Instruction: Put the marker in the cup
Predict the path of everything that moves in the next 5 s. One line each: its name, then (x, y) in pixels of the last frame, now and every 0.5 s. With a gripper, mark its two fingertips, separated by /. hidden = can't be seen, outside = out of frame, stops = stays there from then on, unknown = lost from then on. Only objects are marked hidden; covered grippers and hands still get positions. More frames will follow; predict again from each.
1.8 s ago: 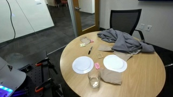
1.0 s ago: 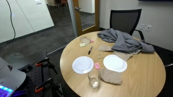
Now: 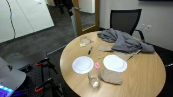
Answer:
gripper: (72, 15)/(64, 14) (80, 25)/(72, 24) (87, 32)/(78, 31) (91, 36)/(82, 36) (92, 42)/(84, 41) (91, 47)/(83, 45) (91, 46)/(83, 45) (93, 45)/(85, 44) (94, 46)/(87, 45) (94, 47)/(88, 46) (94, 49)/(89, 48)

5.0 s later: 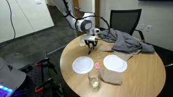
black and gray marker: (90, 50) (90, 50) (90, 43) (90, 35) (92, 30) (93, 30) (96, 30) (101, 30) (111, 30) (117, 26) (117, 24)
gripper: (94, 49)/(89, 48) (92, 49)/(90, 49) (92, 44)/(91, 44) (92, 34)/(91, 34) (94, 28)/(93, 28) (95, 30)/(94, 30) (95, 31)/(94, 30) (103, 30)/(102, 29) (113, 30)/(112, 29) (119, 26)/(119, 26) (115, 24)/(116, 23)

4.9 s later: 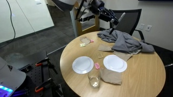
black and gray marker: (117, 23) (115, 27) (112, 33) (108, 42) (105, 47) (104, 48) (103, 50) (98, 54) (94, 58) (94, 63) (96, 65)
gripper: (117, 24)/(118, 23) (113, 27)/(114, 26) (113, 33)/(114, 33) (107, 44)/(110, 43) (104, 48)/(106, 47) (105, 48)/(107, 48) (102, 51)/(105, 50) (97, 54)/(99, 54) (94, 59)/(96, 58) (92, 65)/(94, 64) (96, 65)/(98, 65)

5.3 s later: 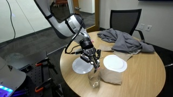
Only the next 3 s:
black and gray marker: (97, 67) (97, 70) (97, 77) (97, 78) stops
gripper: (96, 68)/(98, 67) (97, 70)/(99, 70) (96, 72)/(100, 70) (92, 68)/(103, 63) (93, 57)/(103, 51) (93, 46)/(102, 41) (92, 41)/(101, 37)

